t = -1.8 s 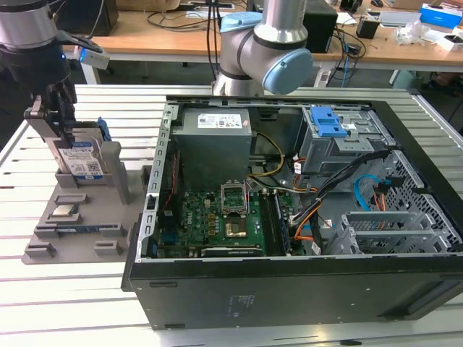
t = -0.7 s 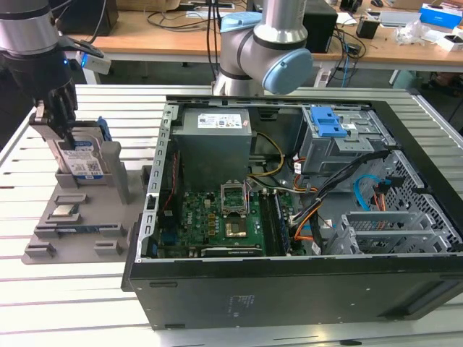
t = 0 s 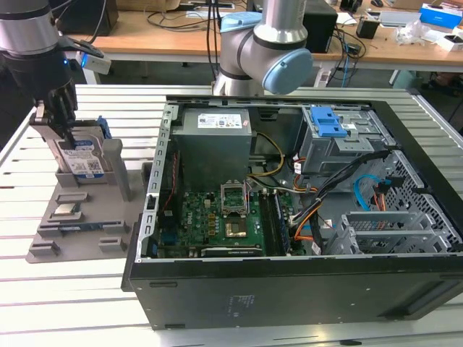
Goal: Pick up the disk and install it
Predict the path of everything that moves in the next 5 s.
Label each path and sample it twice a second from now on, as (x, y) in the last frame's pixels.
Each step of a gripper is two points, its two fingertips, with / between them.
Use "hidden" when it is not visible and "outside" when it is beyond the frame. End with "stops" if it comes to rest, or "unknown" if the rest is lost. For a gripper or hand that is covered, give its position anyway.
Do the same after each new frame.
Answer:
hard disk in blue caddy: (82, 152) (82, 152) (82, 151) (81, 149) (80, 146) (79, 144) (78, 140) (76, 133) (73, 127) (71, 121) (69, 116)
black two-finger gripper: (68, 148)/(70, 143) (68, 148)/(70, 143) (68, 147)/(70, 142) (66, 144)/(69, 139) (65, 142)/(68, 137) (64, 139)/(67, 134) (62, 135)/(65, 130) (60, 128)/(62, 123) (56, 121)/(59, 116) (54, 115)/(57, 110) (52, 109)/(55, 104)

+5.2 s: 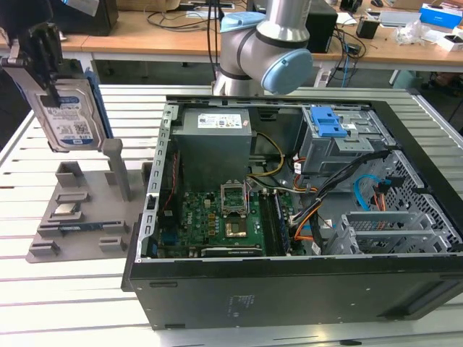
hard disk in blue caddy: (68, 114) (65, 106) (63, 99) (60, 93) (57, 84) (55, 75) (52, 66) (50, 58) (47, 50) (45, 43) (43, 35)
black two-finger gripper: (51, 106)/(54, 101) (48, 99)/(51, 93) (45, 91)/(48, 86) (42, 84)/(46, 79) (39, 75)/(42, 70) (35, 65)/(39, 60) (31, 54)/(35, 49) (28, 45)/(32, 40) (25, 36)/(28, 32) (21, 28)/(25, 23) (18, 19)/(22, 14)

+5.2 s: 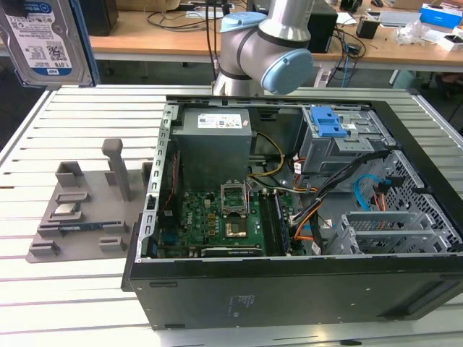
hard disk in blue caddy: (42, 32) (45, 29) (48, 26) (51, 23) (54, 19) (68, 19) (82, 20) (95, 20) (109, 20) (124, 20) (139, 20)
black two-finger gripper: (17, 15)/(21, 11) (20, 12)/(24, 8) (23, 9)/(28, 6) (26, 5)/(31, 3) (30, 2)/(34, 1) (45, 2)/(49, 0) (60, 3)/(64, 0) (75, 3)/(78, 0) (90, 4)/(93, 0) (107, 4)/(109, 0) (123, 5)/(126, 0)

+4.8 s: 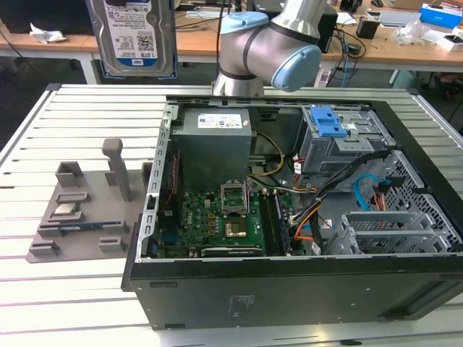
hard disk in blue caddy: (134, 20) (148, 20) (163, 20) (182, 21) (200, 21) (218, 22) (231, 22) (242, 22) (251, 24) (259, 26) (262, 31)
black two-finger gripper: (117, 4)/(119, 0) (133, 5)/(135, 0) (150, 5)/(152, 1) (169, 6)/(171, 2) (189, 7)/(190, 3) (208, 8)/(209, 4) (222, 8)/(222, 4) (234, 9)/(234, 4) (243, 10)/(243, 6) (252, 12)/(252, 8) (256, 17)/(255, 12)

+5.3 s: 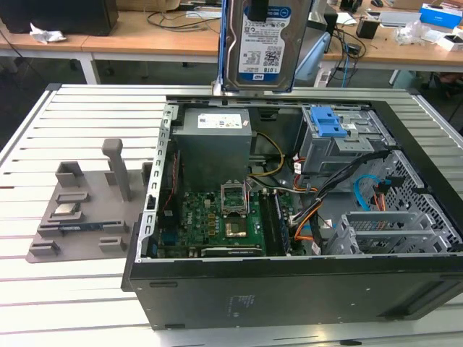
hard disk in blue caddy: (263, 35) (265, 39) (266, 43) (268, 50) (269, 59) (268, 69) (267, 81) (268, 93) (269, 101) (271, 108) (273, 114)
black two-finger gripper: (258, 20)/(257, 15) (259, 25)/(258, 20) (260, 29)/(259, 24) (261, 35)/(260, 29) (262, 44)/(261, 38) (261, 56)/(260, 50) (260, 70)/(260, 63) (260, 82)/(260, 75) (262, 91)/(262, 83) (264, 99)/(263, 91) (266, 105)/(264, 97)

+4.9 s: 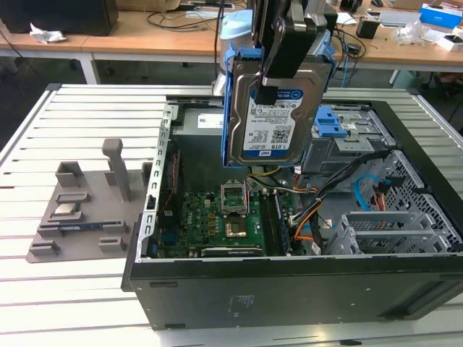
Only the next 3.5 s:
hard disk in blue caddy: (273, 113) (274, 120) (276, 127) (278, 133) (280, 140) (282, 148) (284, 155) (286, 163)
black two-finger gripper: (265, 103)/(264, 95) (267, 111)/(266, 103) (269, 118)/(267, 109) (271, 125)/(269, 116) (272, 133)/(271, 123) (274, 141)/(272, 131) (276, 149)/(274, 138) (278, 157)/(276, 146)

